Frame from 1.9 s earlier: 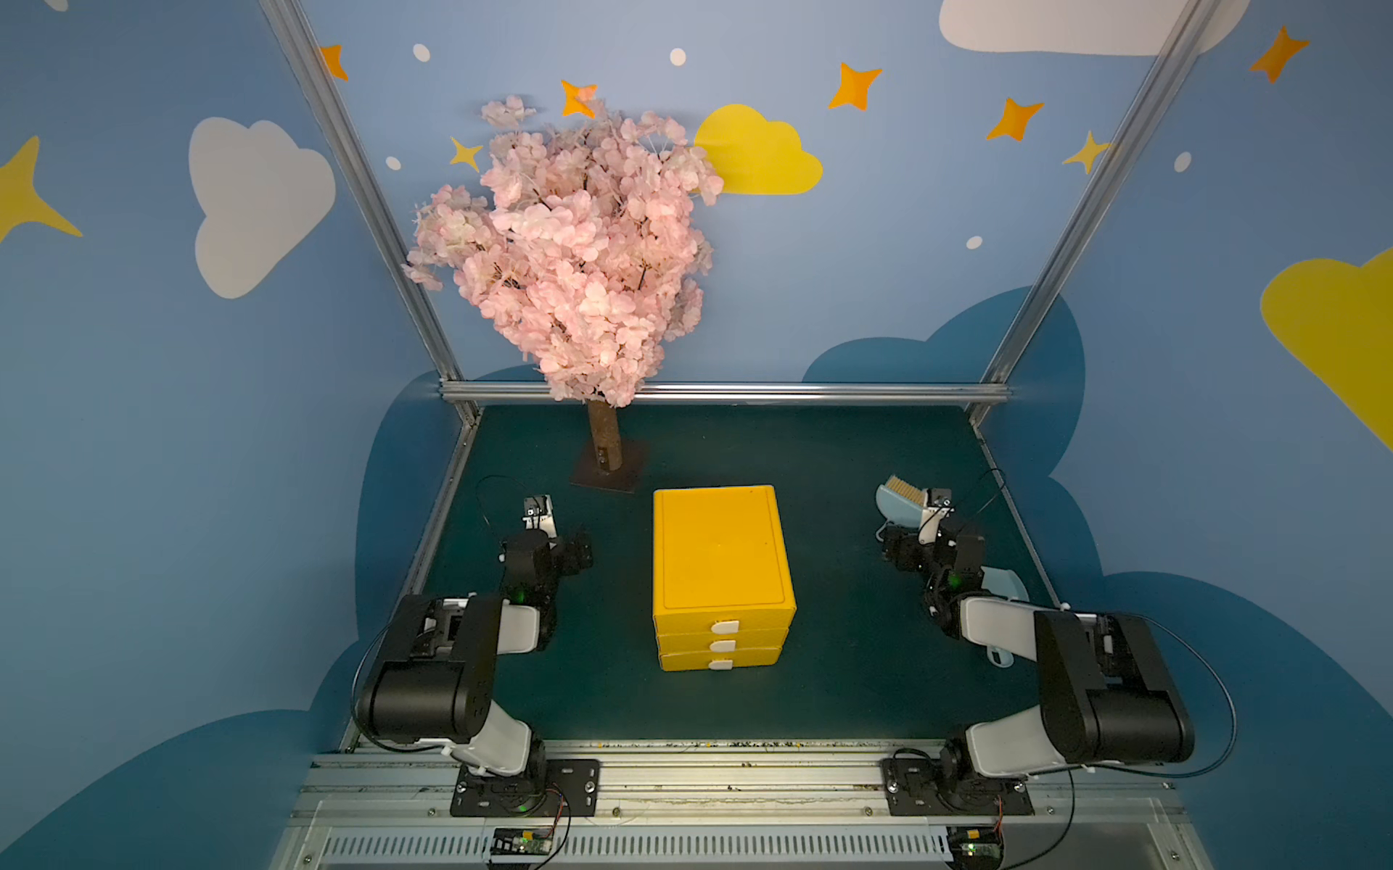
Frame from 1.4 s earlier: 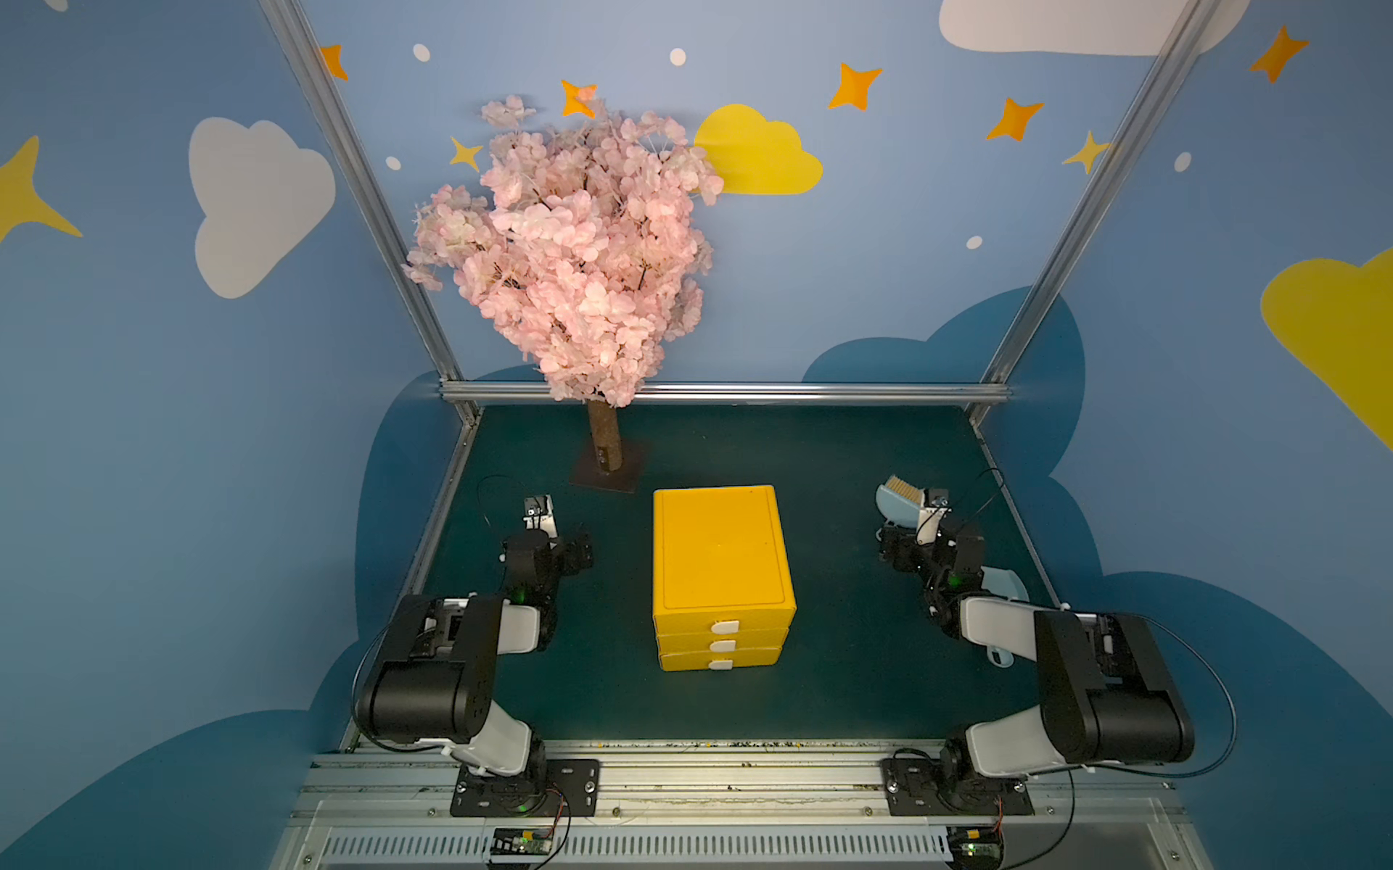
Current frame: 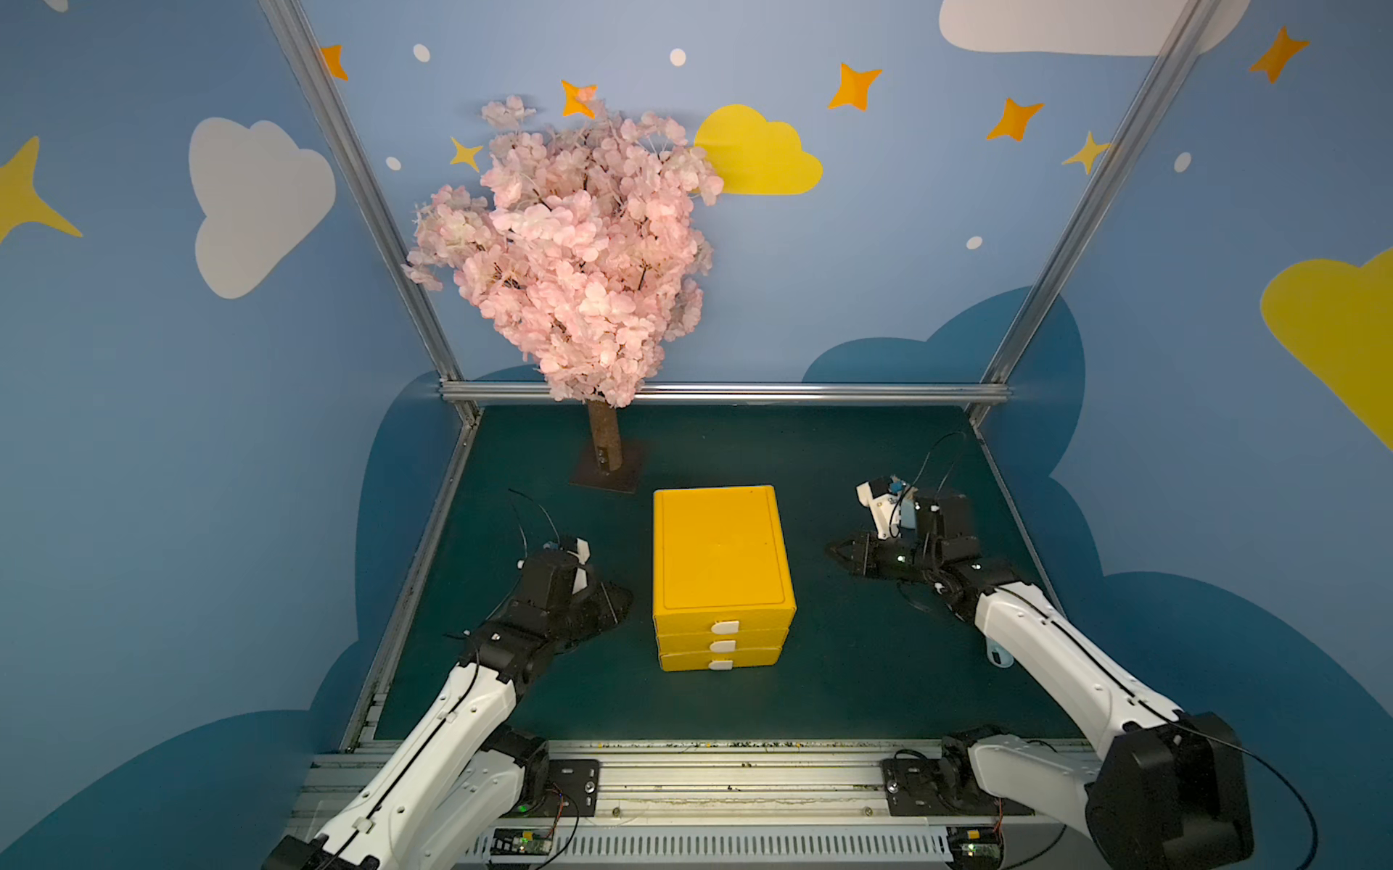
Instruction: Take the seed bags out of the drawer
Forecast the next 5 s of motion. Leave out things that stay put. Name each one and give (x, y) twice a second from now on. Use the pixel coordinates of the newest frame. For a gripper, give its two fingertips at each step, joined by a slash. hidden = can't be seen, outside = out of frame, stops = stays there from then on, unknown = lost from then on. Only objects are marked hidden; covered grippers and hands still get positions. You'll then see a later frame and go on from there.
yellow drawer cabinet: (723, 579) (719, 576) (704, 568) (696, 563) (696, 563) (696, 563) (688, 557) (673, 533) (654, 533) stops
yellow top drawer: (723, 563) (719, 561) (703, 552) (694, 548) (694, 548) (694, 548) (686, 542) (673, 515) (656, 514) stops
left gripper: (633, 602)/(631, 592) (655, 624)/(653, 614) (663, 628)/(660, 620) (659, 605)/(657, 596) (614, 552)/(609, 537) (594, 557)/(590, 546) (601, 555)/(596, 544) (594, 561)/(590, 550) (576, 551)/(571, 542) (592, 527)/(587, 518) (631, 503)/(627, 494)
right gripper: (825, 552)/(825, 546) (784, 543)/(784, 535) (745, 504)/(745, 497) (777, 487)/(777, 481) (825, 581)/(825, 574) (794, 622)/(794, 616) (764, 579)/(764, 572) (742, 533)/(742, 524) (725, 530)/(725, 523) (733, 529)/(734, 519) (742, 526)/(744, 511)

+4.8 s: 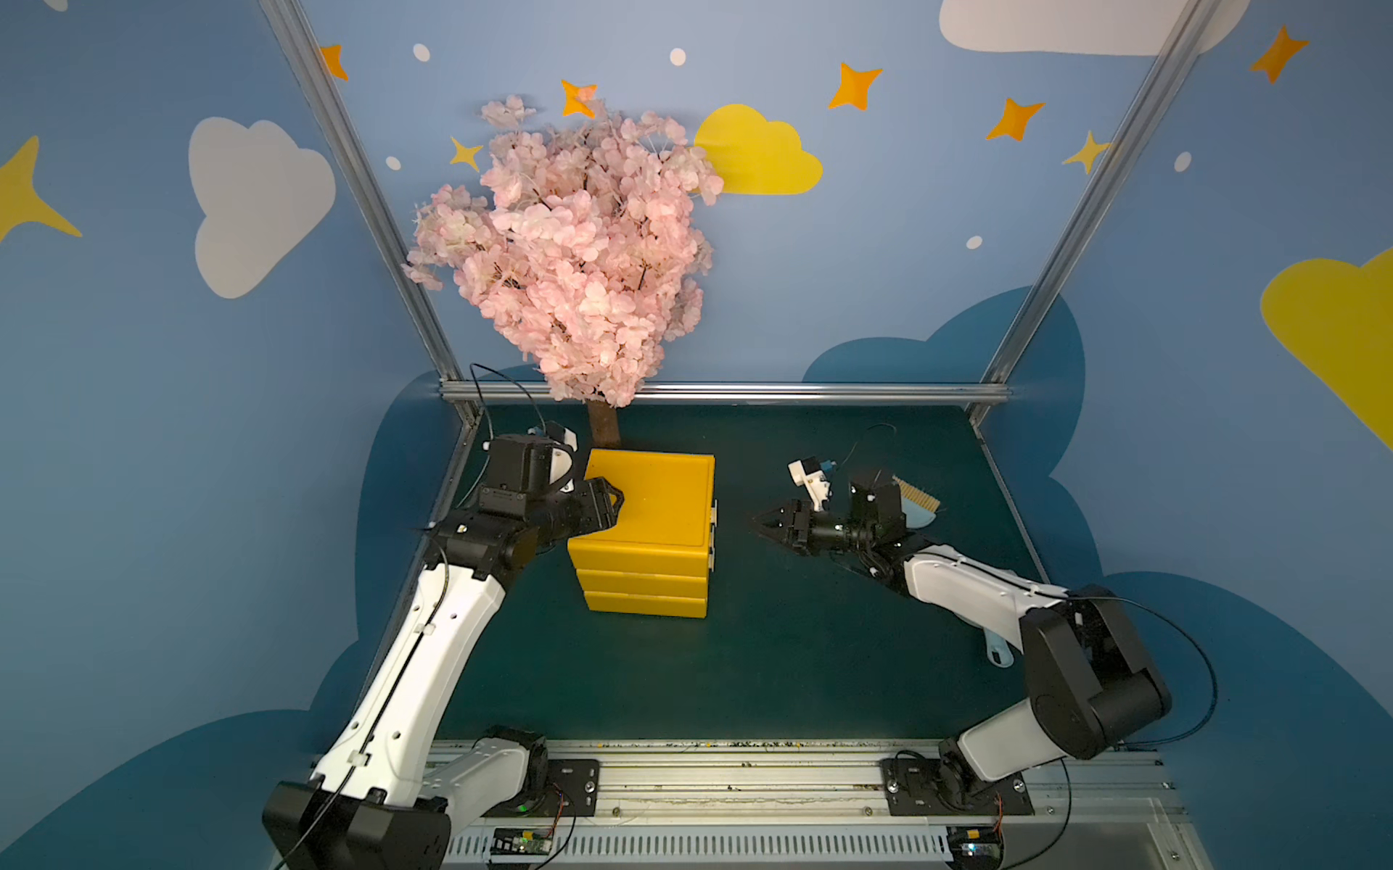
yellow top drawer: (646, 513) (646, 513) (646, 513) (646, 513) (650, 514) (675, 516) (715, 518) (729, 518) stops
pink flower seed bag: hidden hidden hidden hidden hidden (704, 519) (736, 522) stops
right gripper: (755, 529)/(757, 515) (723, 522)/(725, 505) (714, 524)/(716, 505) (714, 520)/(714, 511) (718, 518)/(718, 514) (742, 521)/(742, 516) (778, 525)/(778, 520) (797, 525)/(798, 517) (820, 519)/(826, 501) (863, 511)/(867, 494) (868, 504)/(871, 488)

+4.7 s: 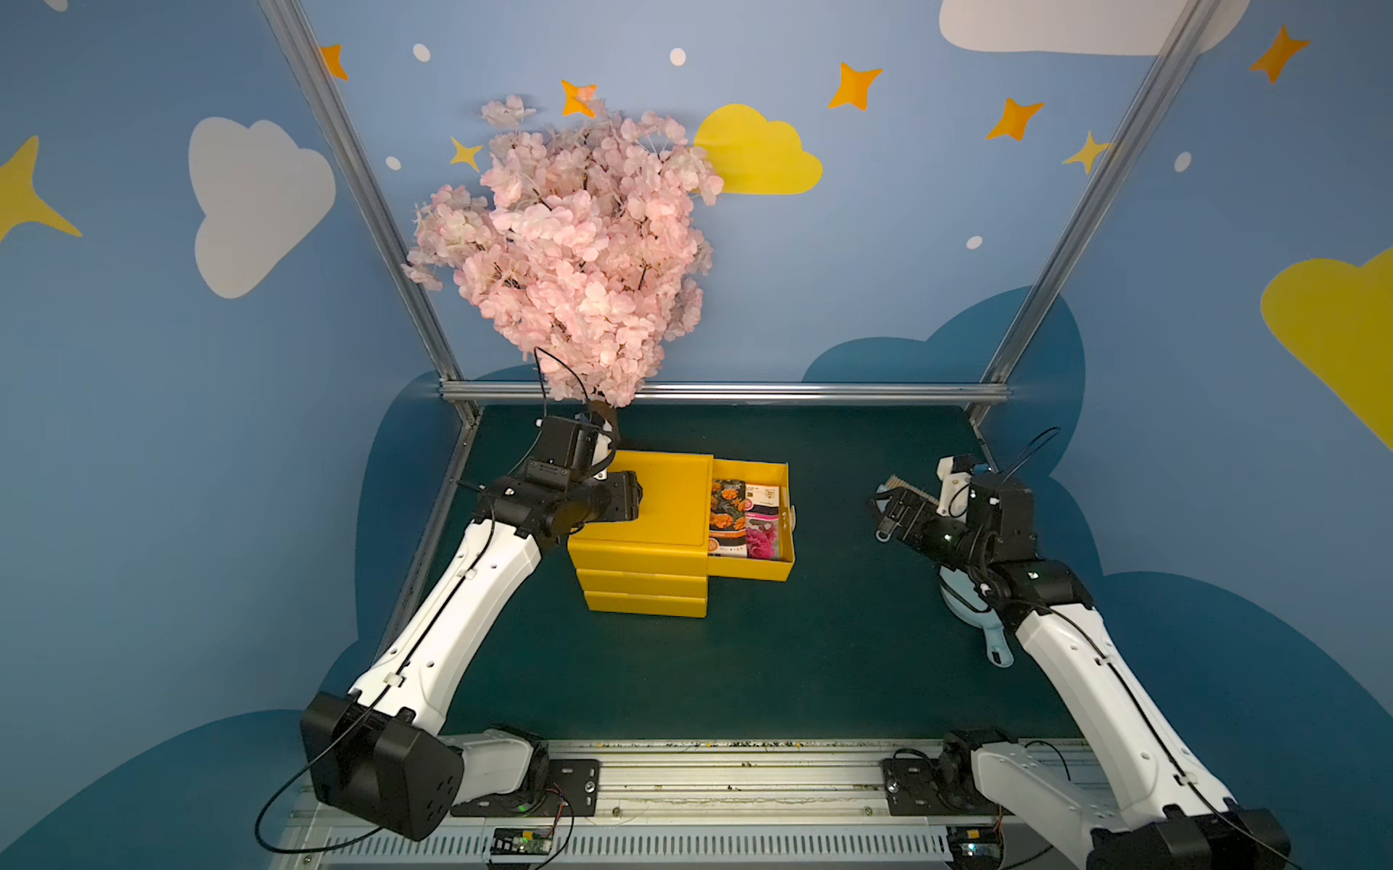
orange flower seed bag: (720, 518) (720, 518) (720, 518) (720, 518) (720, 518) (720, 517) (729, 511) (755, 492) (847, 455) (837, 475) (813, 475)
right gripper: (875, 511)/(879, 494) (862, 498)/(864, 483) (803, 481)/(805, 465) (751, 477)/(753, 462) (729, 506)/(729, 492) (732, 509)/(732, 498) (746, 495)/(746, 488) (773, 468)/(773, 461) (879, 438)/(879, 432) (862, 454)/(862, 447) (831, 457)/(831, 450)

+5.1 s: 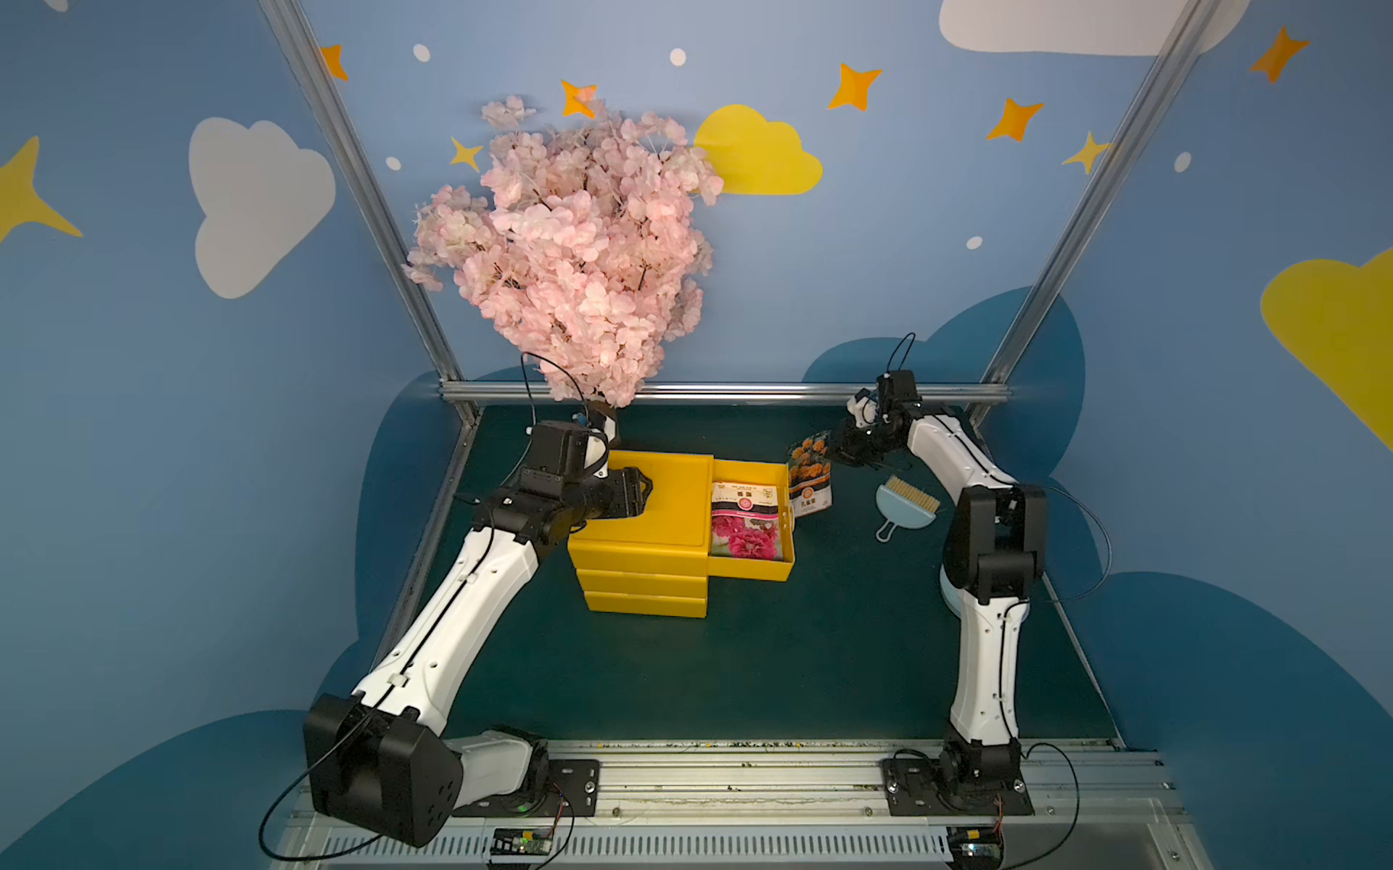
right gripper: (827, 457)/(827, 450) (829, 457)/(825, 444) (831, 444)/(827, 431) (776, 478)/(770, 459) (742, 521)/(732, 501) (725, 519)/(719, 505) (729, 500)/(726, 490) (745, 508)/(736, 491) (748, 524)/(735, 508) (743, 524)/(731, 511) (728, 522)/(720, 511)

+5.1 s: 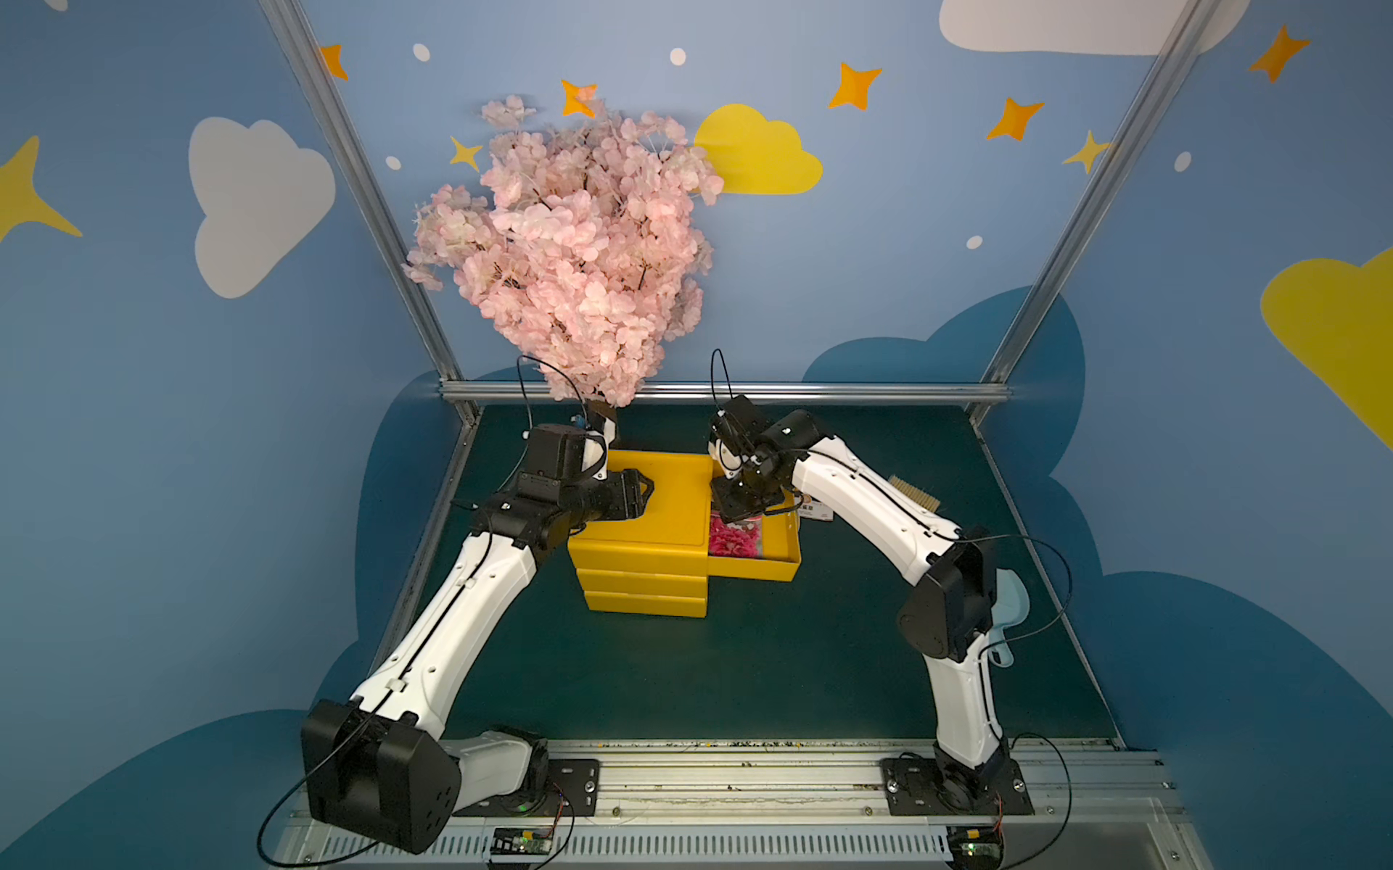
pink flower seed bag: (729, 520) (727, 520) (727, 520) (726, 520) (724, 519) (717, 517) (713, 515) (742, 499) (809, 461) (854, 439) (816, 478)
right gripper: (725, 522)/(718, 511) (734, 515)/(727, 500) (742, 518)/(736, 502) (734, 518)/(728, 504) (727, 516)/(723, 504) (729, 508)/(728, 498) (732, 499)/(732, 493) (757, 481)/(757, 474) (828, 448)/(828, 442) (878, 428)/(878, 422) (838, 459)/(838, 452)

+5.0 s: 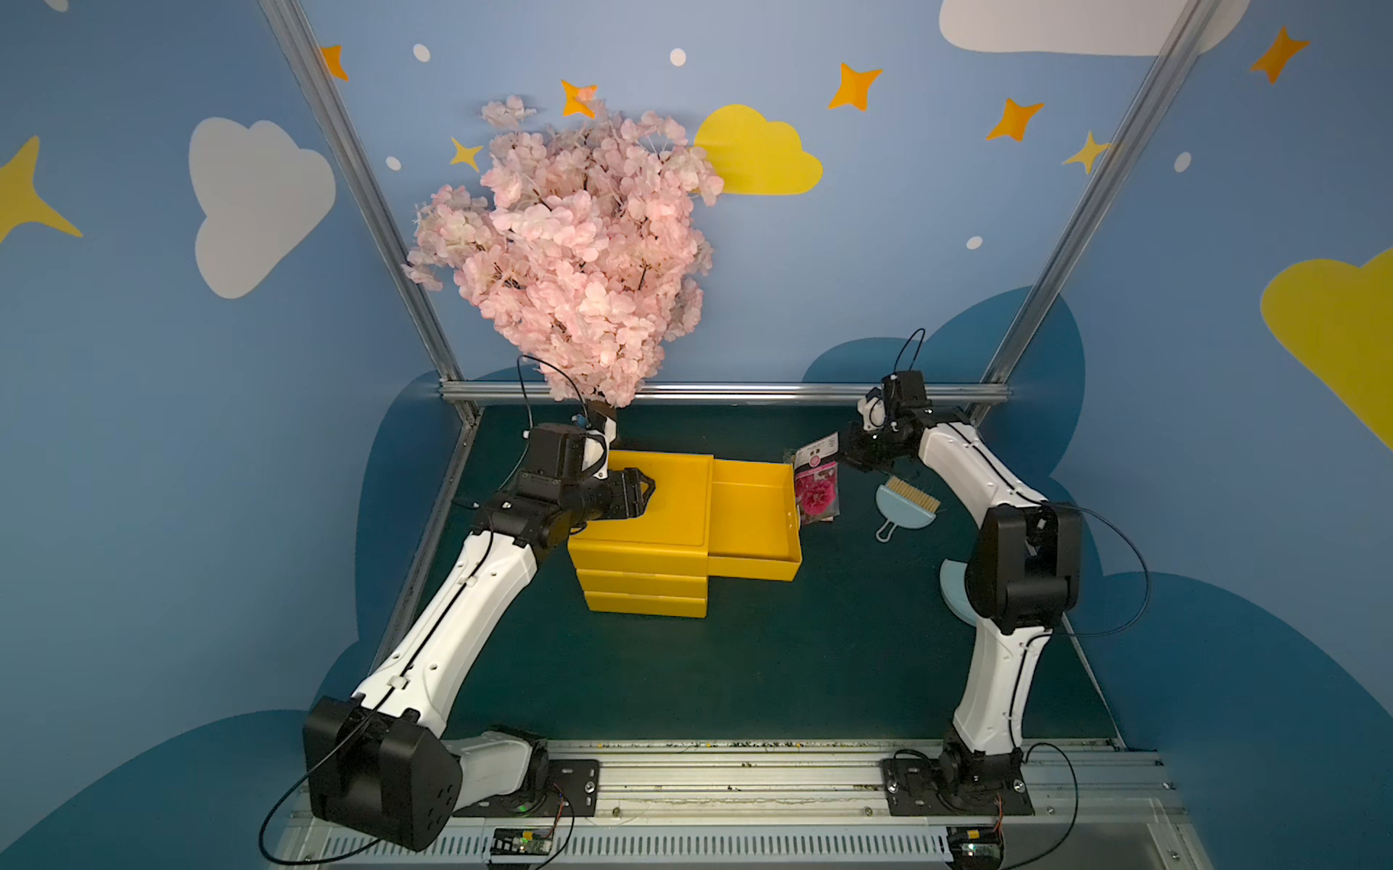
yellow top drawer: (736, 520) (736, 520) (736, 520) (728, 519) (690, 517) (646, 513) stops
right gripper: (838, 459)/(838, 452) (843, 464)/(843, 456) (845, 484)/(845, 469) (802, 514)/(804, 501) (764, 514)/(766, 504) (718, 507)/(720, 498) (723, 522)/(726, 507) (721, 535)/(725, 517) (713, 542)/(716, 522) stops

